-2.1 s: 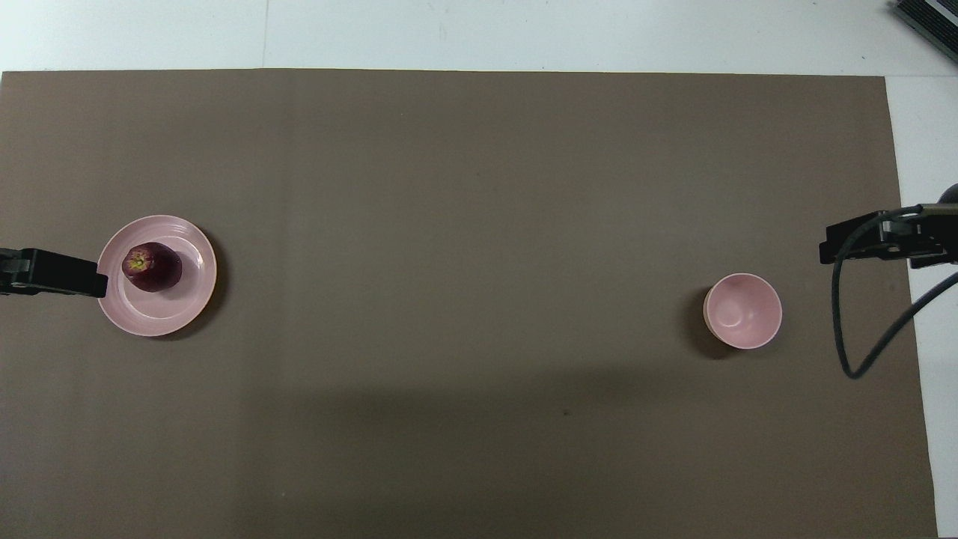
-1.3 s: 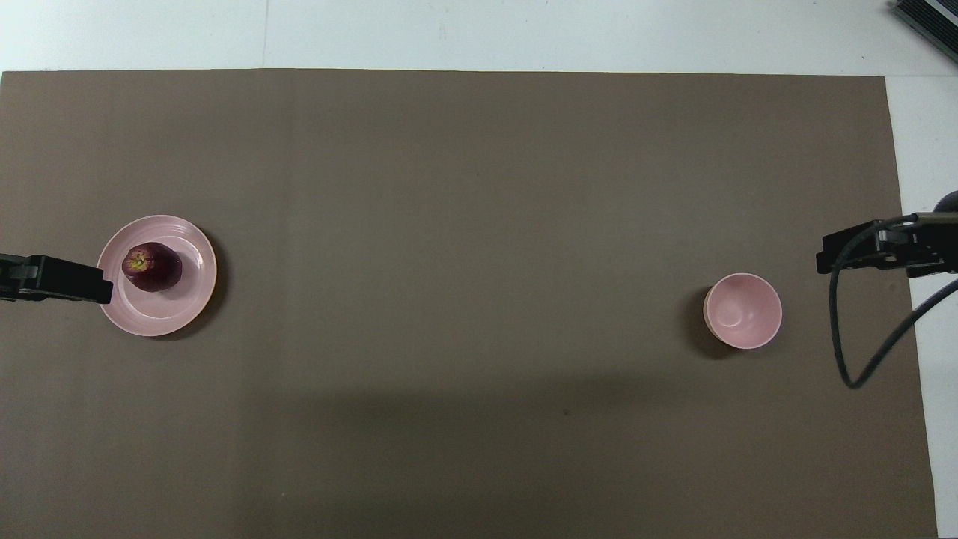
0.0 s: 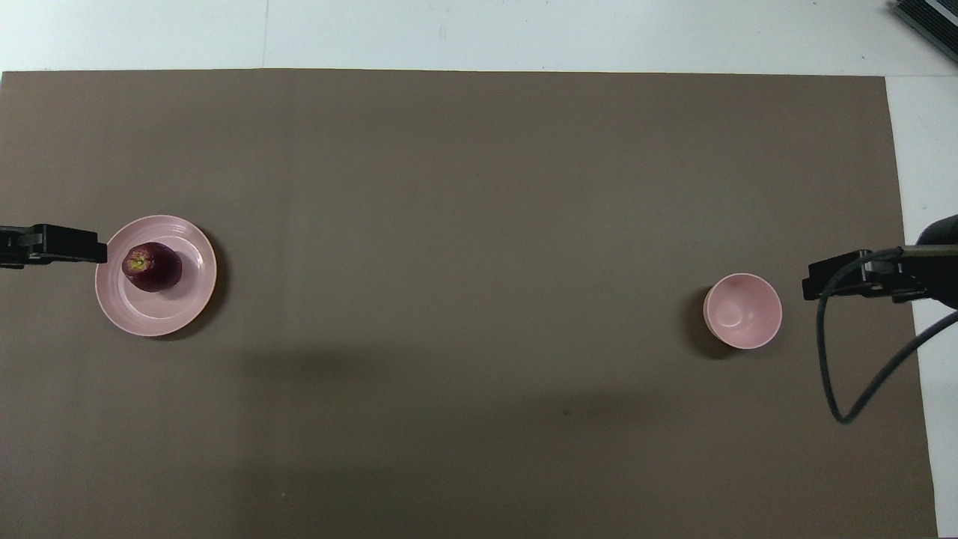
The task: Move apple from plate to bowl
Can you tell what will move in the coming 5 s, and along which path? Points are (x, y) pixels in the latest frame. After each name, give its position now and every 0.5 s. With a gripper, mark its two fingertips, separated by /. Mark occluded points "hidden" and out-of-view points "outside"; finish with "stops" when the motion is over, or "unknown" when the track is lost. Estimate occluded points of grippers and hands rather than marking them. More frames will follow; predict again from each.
dark red apple: (151, 266) (151, 266) (151, 266) (151, 266) (151, 266) (151, 266) (153, 266) (157, 260) (174, 262) (202, 271) (230, 273)
robot's left gripper: (107, 244)/(32, 251) (142, 239)/(81, 248) (170, 252)/(115, 261) (170, 258)/(116, 268) (175, 262)/(122, 271) (178, 266)/(126, 275) (175, 265)/(134, 272) (179, 262)/(136, 265) (186, 259)/(147, 264) (222, 274)/(197, 282) (247, 262)/(237, 275)
robot's right gripper: (879, 293)/(797, 289) (806, 311)/(731, 295) (767, 327)/(698, 298) (763, 327)/(695, 297) (766, 323)/(699, 292) (770, 321)/(703, 290) (778, 317)/(710, 285) (775, 316)/(707, 285) (770, 320)/(704, 283) (750, 326)/(687, 281) (655, 318)/(606, 263)

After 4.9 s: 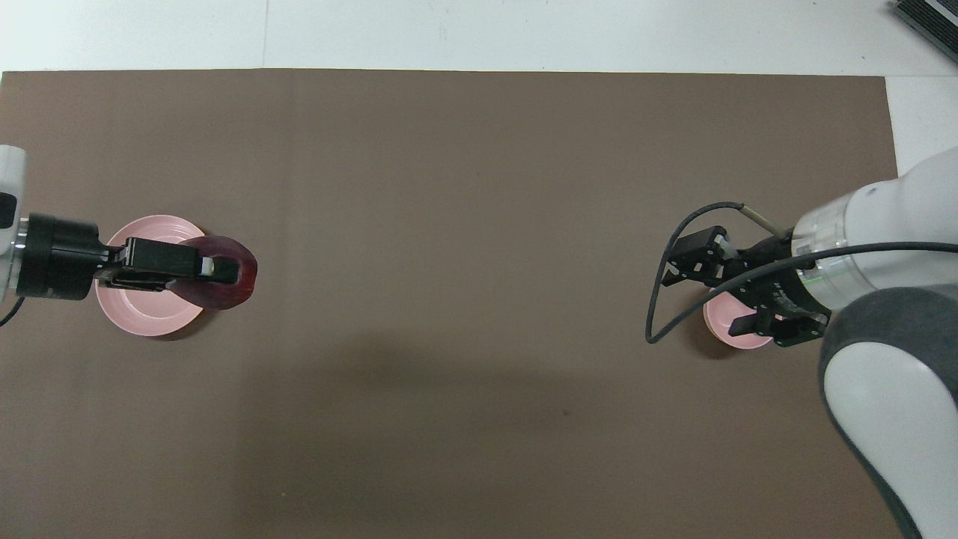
dark red apple: (216, 273) (292, 276) (359, 283) (373, 286) (397, 289) (401, 292) (404, 295) (414, 289) (469, 266) (557, 243) (656, 229)
robot's left gripper: (243, 264)/(230, 276) (304, 273)/(293, 284) (390, 283)/(371, 293) (400, 283)/(380, 293) (416, 287)/(393, 296) (425, 293)/(401, 301) (427, 292)/(403, 302) (426, 282)/(396, 304) (376, 263)/(330, 284) (290, 280)/(225, 290) (185, 287)/(107, 289)
robot's right gripper: (672, 322)/(619, 270) (553, 299)/(525, 230) (462, 290)/(457, 213) (439, 325)/(431, 245) (424, 338)/(414, 256) (416, 333)/(408, 263) (416, 332)/(409, 267) (415, 330)/(408, 265) (484, 294)/(475, 236) (590, 256)/(564, 211) (700, 219)/(654, 201)

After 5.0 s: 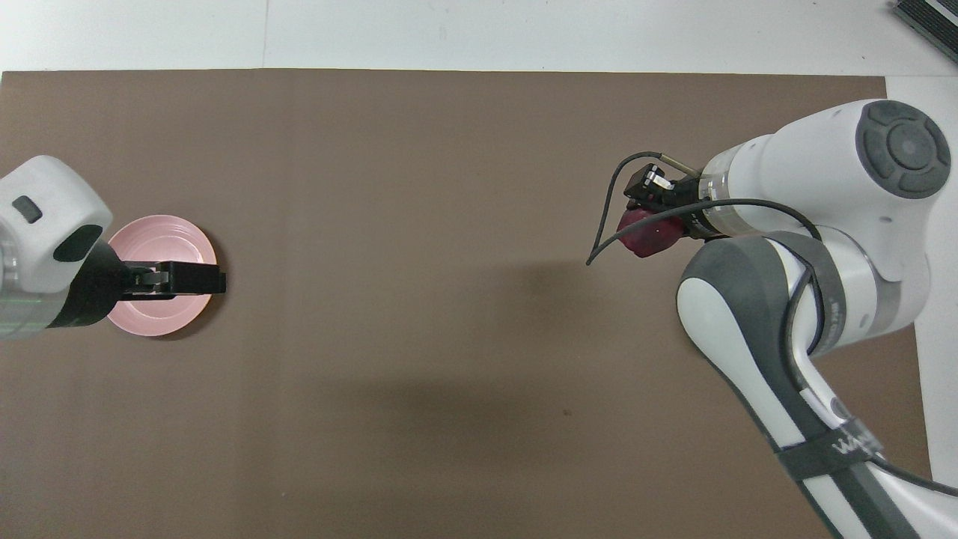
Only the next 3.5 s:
dark red apple: (651, 229) (744, 223) (754, 279) (745, 294) (737, 308) stops
robot's left gripper: (190, 286)/(113, 289) (120, 283)/(34, 283) (122, 265)/(36, 262) (104, 259)/(18, 254) (81, 267)/outside (68, 281)/outside stops
robot's right gripper: (695, 221)/(650, 202) (773, 210)/(721, 204) (782, 270)/(733, 263) (767, 302)/(724, 294) (783, 294)/(723, 283) (804, 279)/(737, 270) (857, 267)/(780, 261) (891, 280)/(807, 272)

